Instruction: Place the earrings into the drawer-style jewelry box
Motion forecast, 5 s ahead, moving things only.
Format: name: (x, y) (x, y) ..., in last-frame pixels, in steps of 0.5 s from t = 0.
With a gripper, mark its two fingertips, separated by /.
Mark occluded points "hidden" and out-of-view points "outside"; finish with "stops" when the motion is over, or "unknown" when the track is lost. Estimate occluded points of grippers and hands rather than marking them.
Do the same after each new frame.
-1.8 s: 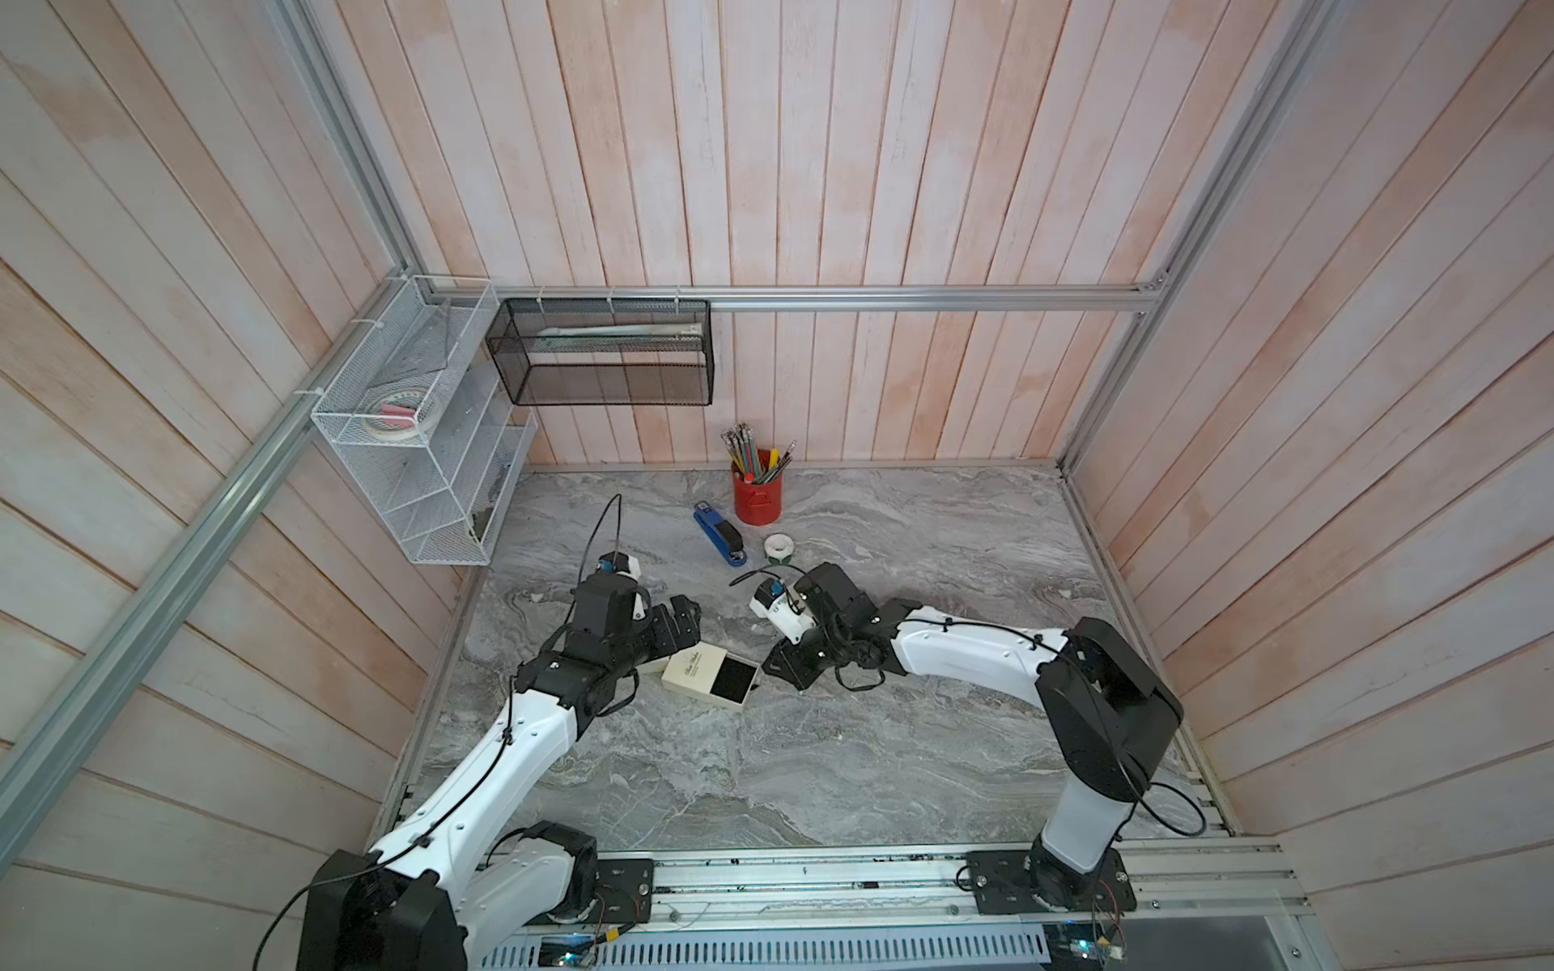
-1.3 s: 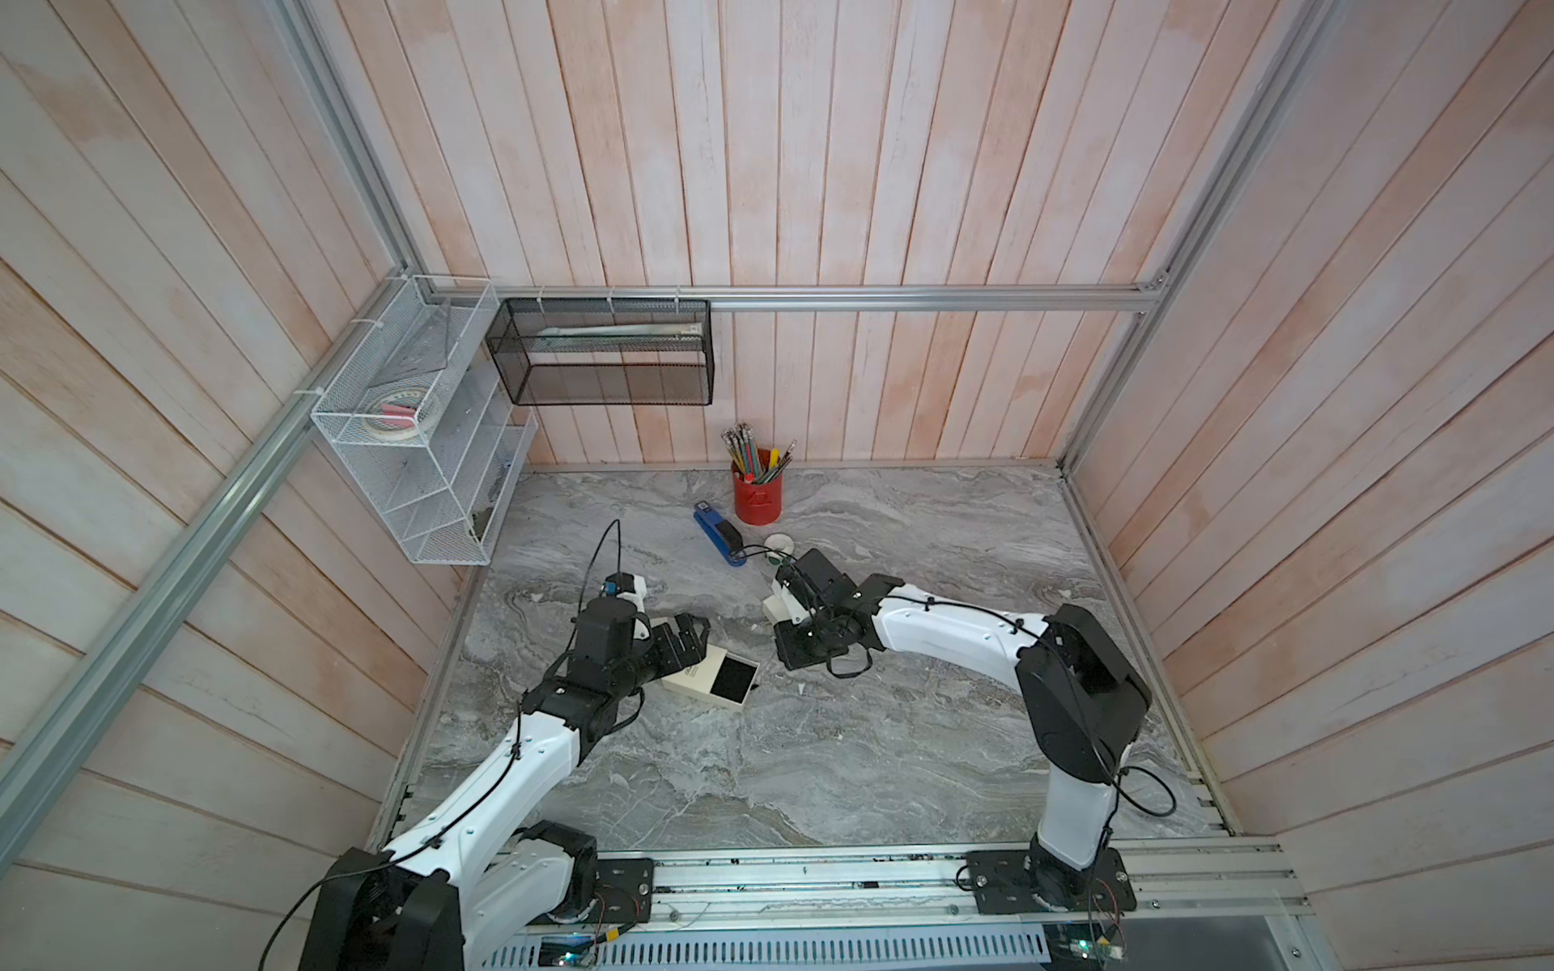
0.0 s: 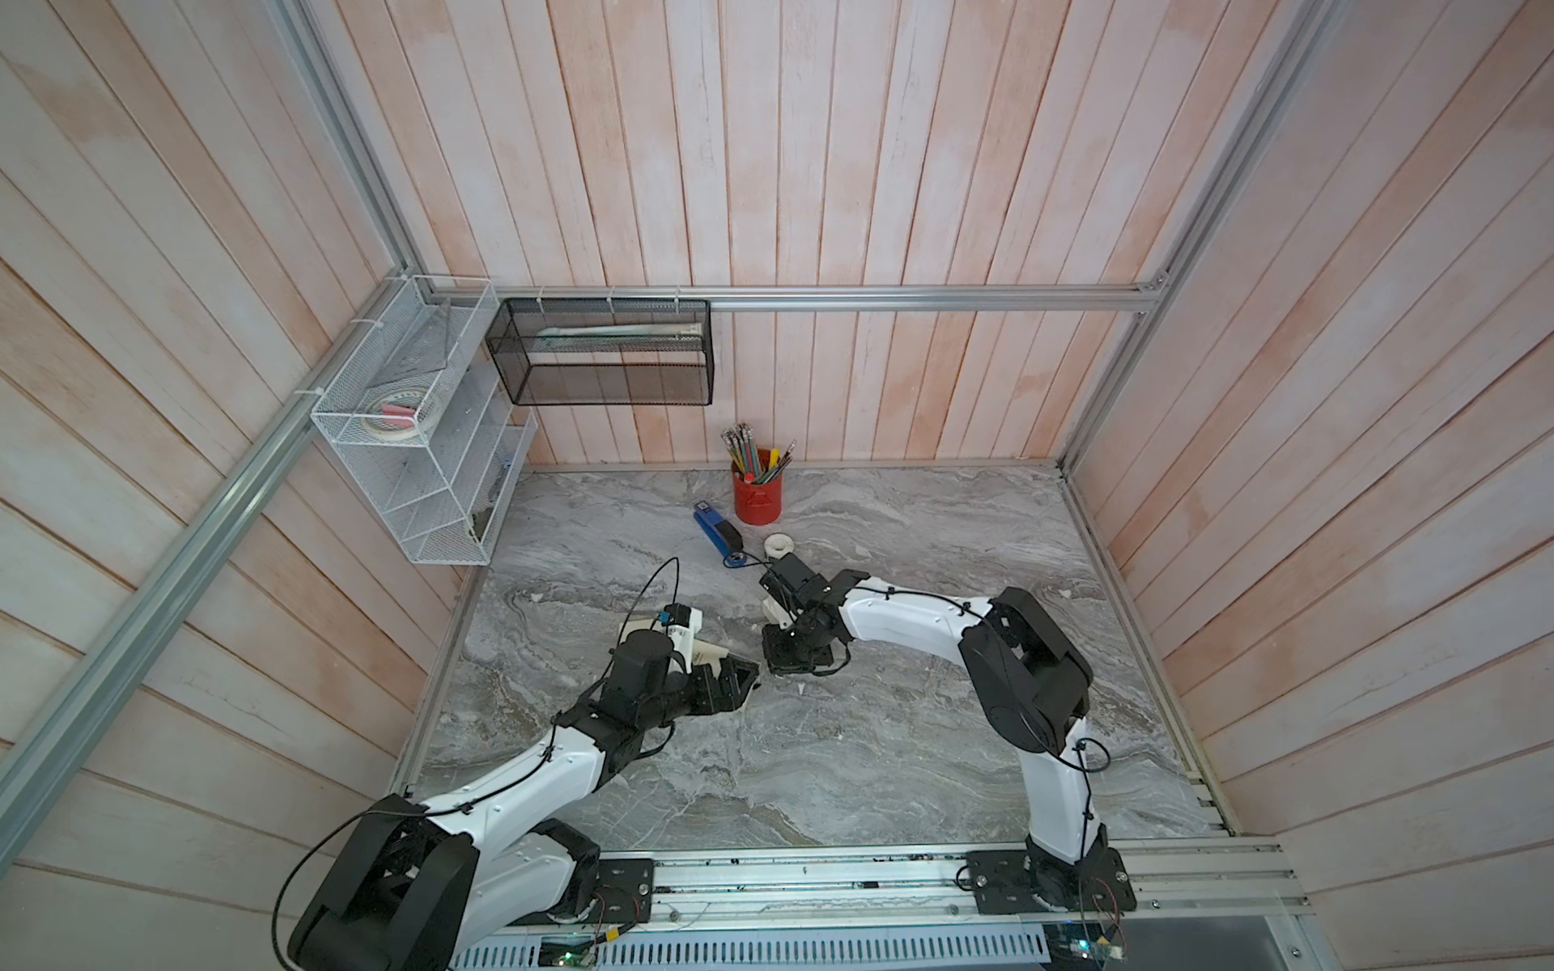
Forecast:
robot's left gripper: (712, 674)/(756, 671) (711, 674)/(756, 671) (706, 674)/(752, 670) (688, 656)/(734, 647) (695, 654)/(733, 642) (705, 664)/(740, 653) (706, 667)/(740, 657) stops
robot's right gripper: (772, 669)/(779, 669) (775, 670)/(777, 670) (777, 670)/(778, 670) (756, 658)/(757, 658) (737, 667)/(738, 667) stops

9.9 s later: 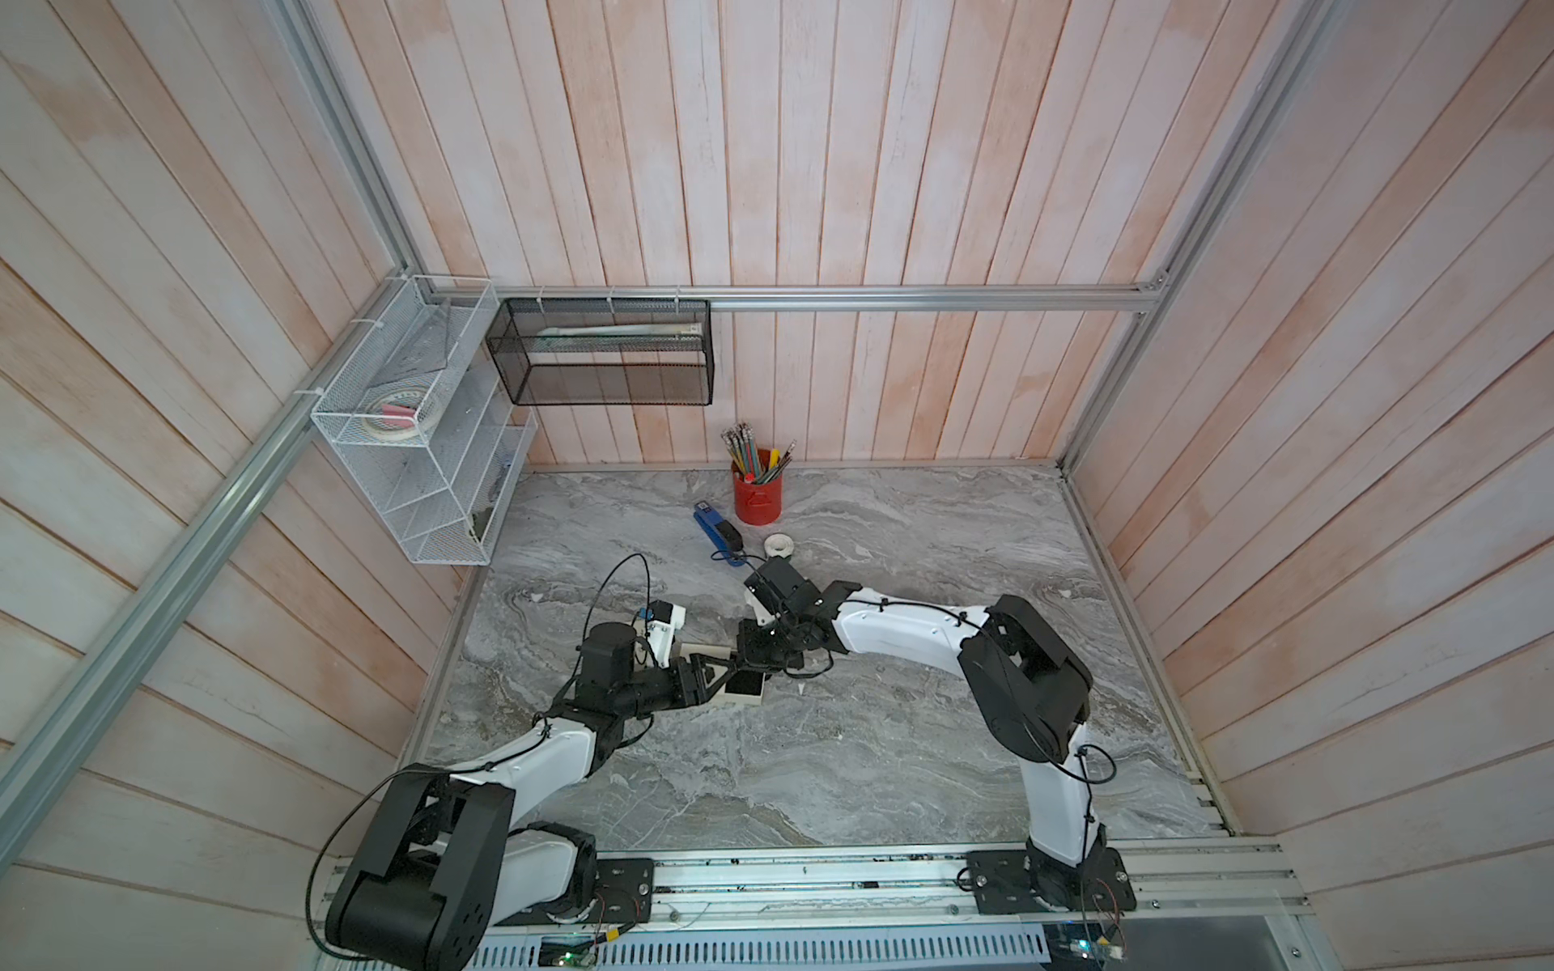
robot's left gripper: (714, 671)/(735, 668) (724, 678)/(745, 675) (726, 674)/(747, 670) (726, 673)/(747, 670) (726, 673)/(748, 670) (726, 672)/(748, 669) (726, 672)/(748, 669) (726, 672)/(748, 669) (725, 669)/(747, 666) (749, 673)/(774, 675) (765, 692)/(793, 693)
robot's right gripper: (739, 664)/(740, 664) (741, 667)/(741, 667) (740, 666)/(740, 666) (742, 665)/(744, 666) (744, 658)/(750, 659) (742, 654)/(742, 654) (746, 662)/(747, 662) (752, 661)/(752, 661) (750, 649)/(750, 649) (811, 668)/(815, 667) (842, 648)/(854, 643)

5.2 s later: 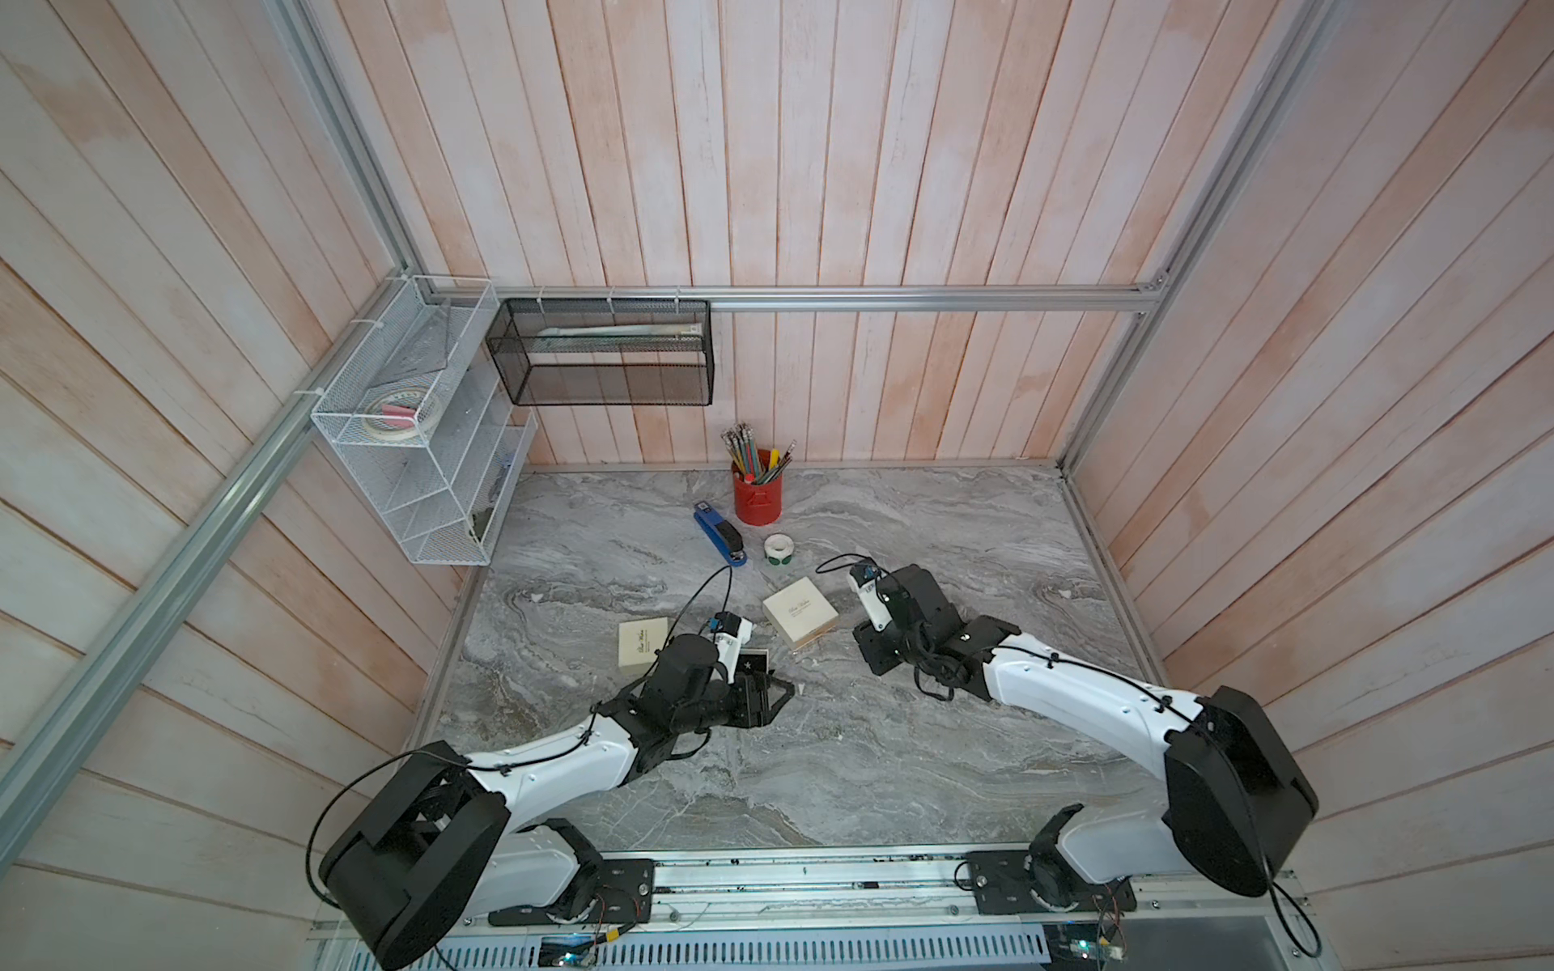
robot's left gripper: (765, 689)/(793, 690) (759, 683)/(787, 685) (730, 690)/(756, 689) (729, 691)/(754, 689) (728, 693)/(754, 690) (738, 699)/(762, 698) (741, 699)/(765, 698) (741, 698)/(765, 698) (728, 692)/(754, 689) (707, 688)/(734, 681) (697, 676)/(725, 665)
robot's right gripper: (856, 634)/(876, 623) (860, 668)/(862, 648) (834, 692)/(826, 676) (825, 698)/(816, 685) (823, 706)/(815, 696) (825, 714)/(817, 706) (823, 715)/(817, 709) (821, 714)/(820, 712) (814, 706)/(814, 706) (794, 667)/(794, 667) (791, 645)/(791, 644)

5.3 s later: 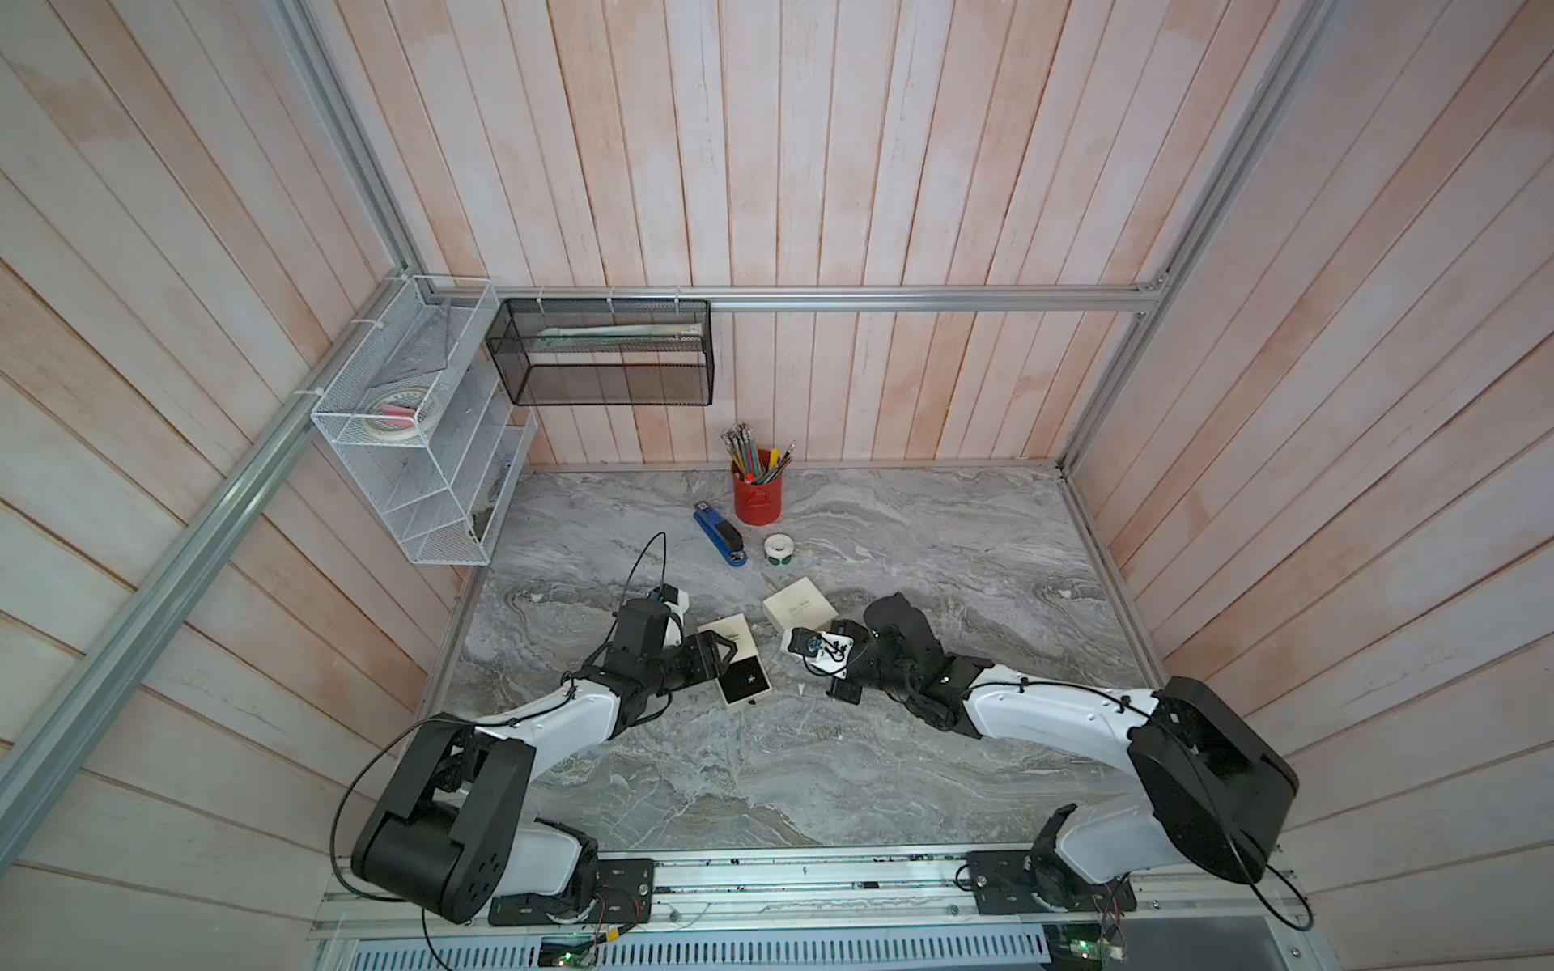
robot's left gripper: (707, 657)/(735, 648) (706, 642)/(732, 634) (701, 684)/(725, 675) (699, 687)/(718, 675) stops
robot's right gripper: (797, 652)/(797, 652) (791, 645)/(791, 645) (757, 669)/(757, 669) (742, 659)/(742, 659) (733, 665)/(733, 664) stops

